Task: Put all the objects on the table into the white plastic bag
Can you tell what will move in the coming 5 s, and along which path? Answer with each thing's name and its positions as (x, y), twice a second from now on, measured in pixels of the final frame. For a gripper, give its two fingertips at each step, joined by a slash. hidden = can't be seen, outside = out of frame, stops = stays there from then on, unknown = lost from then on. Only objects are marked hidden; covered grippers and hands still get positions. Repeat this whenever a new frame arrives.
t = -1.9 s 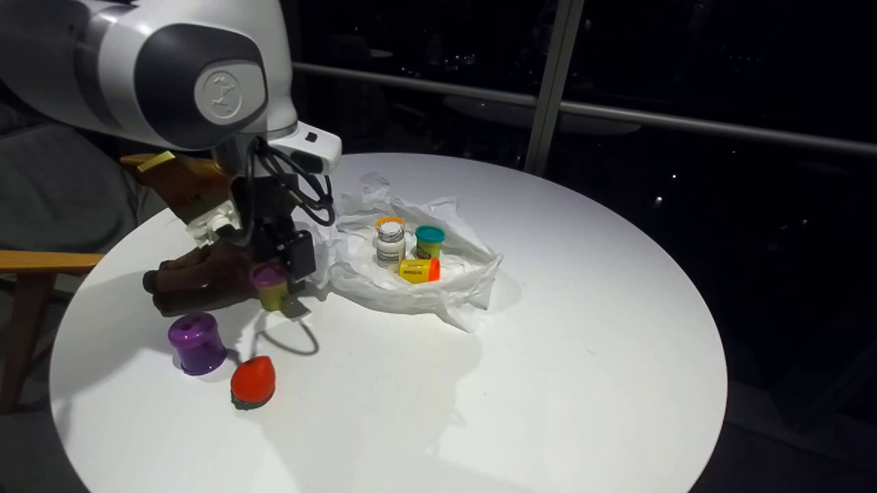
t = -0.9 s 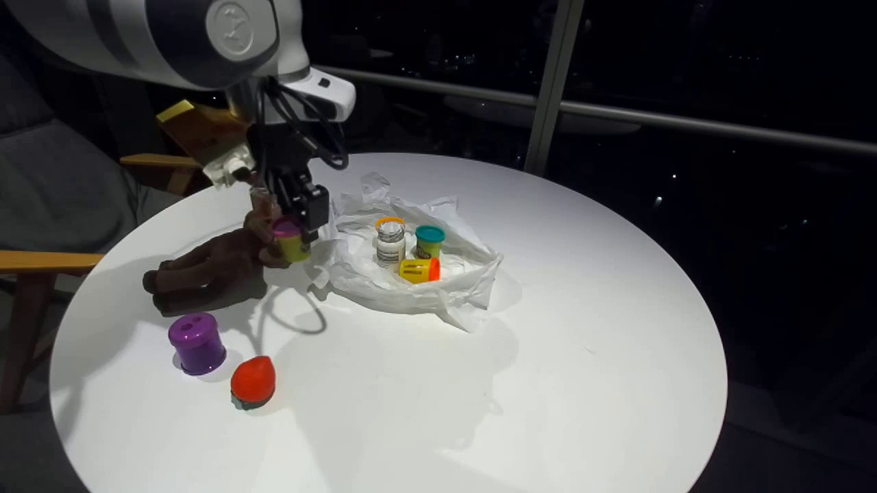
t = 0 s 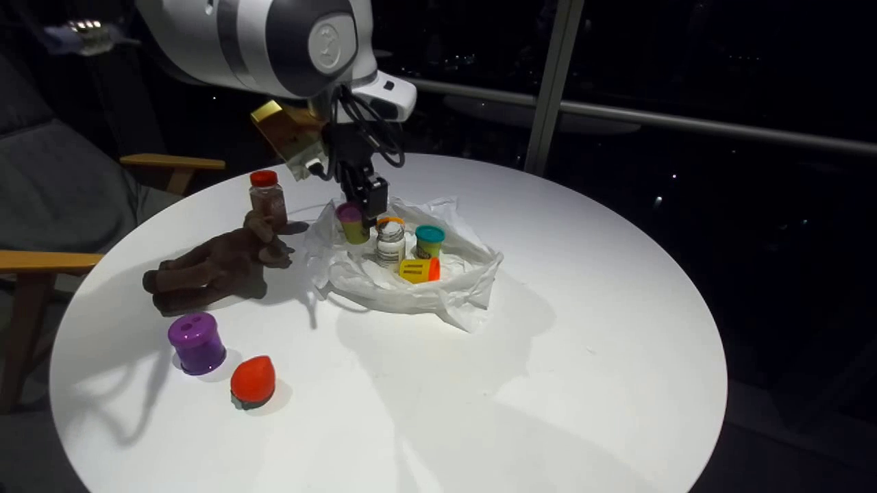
yellow tub with magenta lid: (354, 223) (356, 230) (359, 237) stops
purple plastic cup: (197, 344) (197, 344) (197, 344) (197, 344) (197, 344) (197, 344) (196, 344) (195, 346) (198, 361) (209, 364) (212, 365)
gripper: (370, 226)/(357, 212) (374, 243)/(363, 229) (377, 224)/(353, 197) (318, 239)/(299, 211) (235, 298)/(224, 264) (182, 338)/(177, 297) (198, 349)/(187, 303) (198, 359)/(178, 314) (191, 354)/(163, 311) (204, 354)/(173, 312) (207, 349)/(187, 307)

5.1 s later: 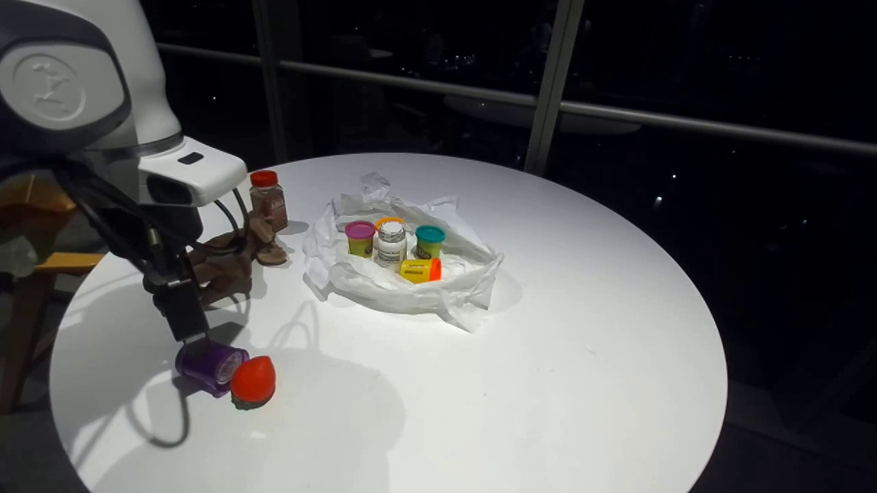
purple plastic cup: (212, 366) (212, 365) (213, 362) (218, 364) (230, 336) (247, 279) (271, 230) (339, 228) (400, 215) (433, 207) (442, 226)
gripper: (202, 347)/(186, 303) (179, 334)/(195, 281) (173, 375)/(214, 312) (168, 388)/(219, 326) (209, 379)/(233, 349) (214, 348)/(232, 323) (280, 227)/(283, 208) (357, 213)/(356, 195) (403, 233)/(401, 214) (446, 213)/(441, 194) (450, 239)/(446, 220)

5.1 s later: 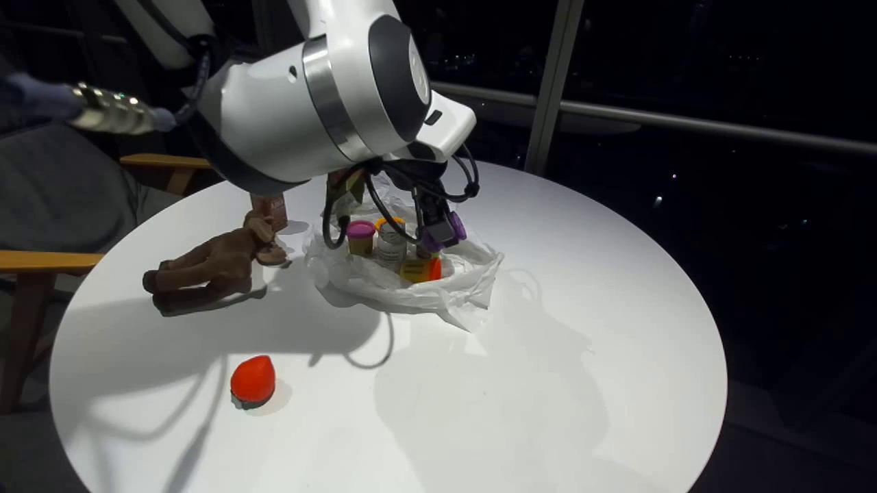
purple plastic cup: (443, 233) (427, 241) (437, 255) stops
red toy strawberry: (252, 381) (252, 381) (252, 381) (252, 381) (252, 381) (252, 382) (252, 383) (250, 387) (245, 391) (258, 371) (327, 283)
gripper: (450, 242)/(445, 224) (432, 253)/(428, 235) (446, 240)/(436, 202) (416, 220)/(409, 180) (309, 300)/(319, 254) (211, 377)/(237, 322) (234, 415)/(243, 356) (252, 414)/(241, 358) (259, 409)/(245, 367) (259, 402)/(251, 376) (337, 285)/(329, 266)

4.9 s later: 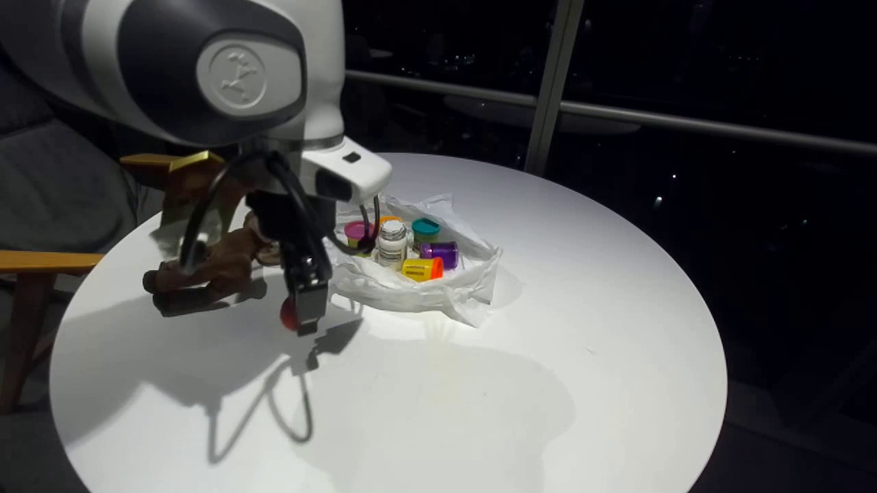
red toy strawberry: (299, 312) (405, 202) (435, 219) (458, 245) (464, 256) (464, 263) stops
gripper: (308, 329)/(300, 308) (414, 210)/(404, 195) (464, 235)/(455, 220) (472, 260)/(464, 244) (472, 239)/(456, 209) (394, 145)/(379, 119) (321, 172)/(302, 156) (314, 179)/(287, 166) (296, 171)/(266, 159) (289, 185)/(260, 171) (287, 198)/(257, 183)

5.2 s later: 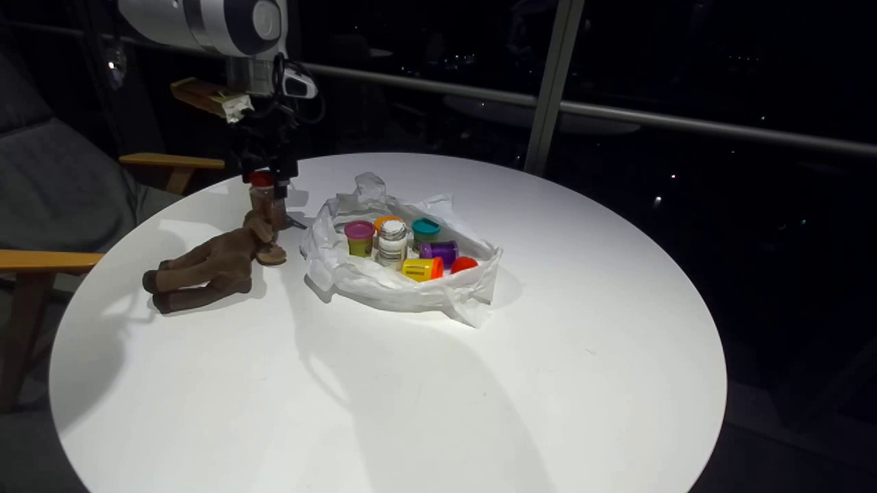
spice jar with red lid: (269, 201) (295, 184) (320, 166) (349, 153) (378, 164) (379, 179) (370, 190) (369, 199) (372, 203) stops
gripper: (281, 197)/(251, 183) (267, 197)/(252, 190) (287, 179)/(273, 172) (353, 144)/(341, 140) (382, 160)/(371, 155) (382, 177)/(371, 172) (367, 185)/(357, 179) (372, 197)/(361, 190) (377, 202)/(360, 193) (368, 169)/(341, 156) (279, 167)/(253, 157)

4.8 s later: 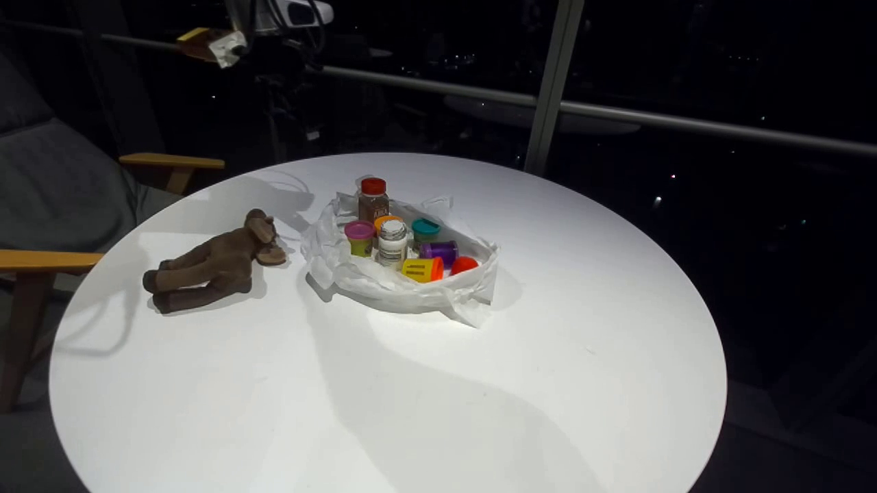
brown plush moose: (217, 264) (217, 264) (217, 264) (217, 264) (217, 265) (221, 267) (252, 245) (281, 214) (319, 190) (367, 183) (395, 182)
gripper: (317, 152)/(290, 141) (244, 217)/(217, 207) (235, 256)/(198, 242) (238, 248)/(195, 234) (248, 256)/(204, 242) (251, 265)/(219, 255) (262, 244)/(257, 242) (294, 194)/(287, 193) (319, 171)/(312, 172) (371, 164)/(364, 166) (400, 164)/(394, 165)

